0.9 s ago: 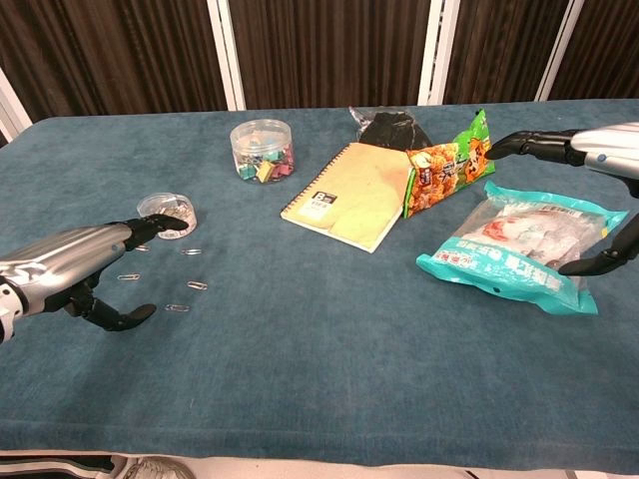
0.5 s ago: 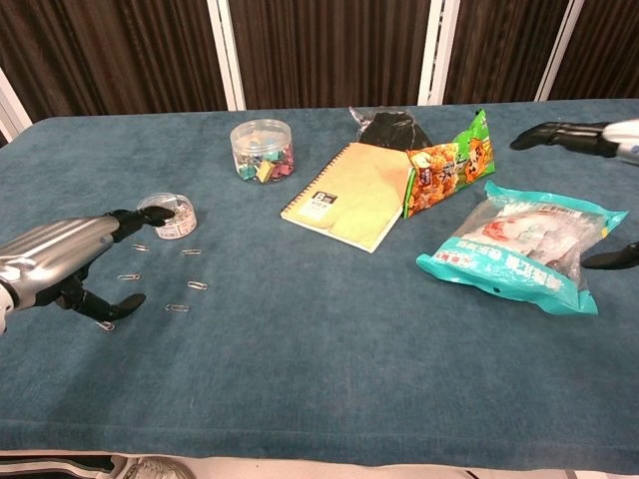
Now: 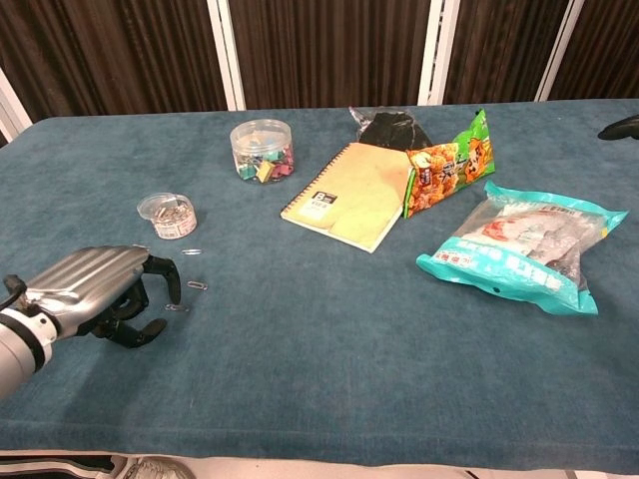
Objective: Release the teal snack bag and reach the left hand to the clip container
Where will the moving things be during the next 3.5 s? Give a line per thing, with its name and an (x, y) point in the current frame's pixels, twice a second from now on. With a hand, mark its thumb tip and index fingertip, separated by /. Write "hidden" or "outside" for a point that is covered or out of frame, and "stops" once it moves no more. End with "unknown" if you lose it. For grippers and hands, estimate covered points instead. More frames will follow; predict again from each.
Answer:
silver paper clip: (177, 307) (177, 309) (173, 312) (163, 286) (157, 225) (161, 200) (172, 209) (175, 211)
left hand: (166, 321)/(176, 303) (170, 316)/(176, 304) (172, 316)/(174, 309) (163, 290)/(164, 284) (155, 228)/(157, 222) (161, 202)/(161, 196) (172, 209)/(176, 199) (161, 189)/(172, 155)
right hand: (637, 253)/(598, 136) (637, 269)/(590, 154) (637, 268)/(596, 152) (637, 264)/(603, 148) (637, 258)/(614, 141) (637, 257)/(622, 140) (637, 258)/(622, 141) outside

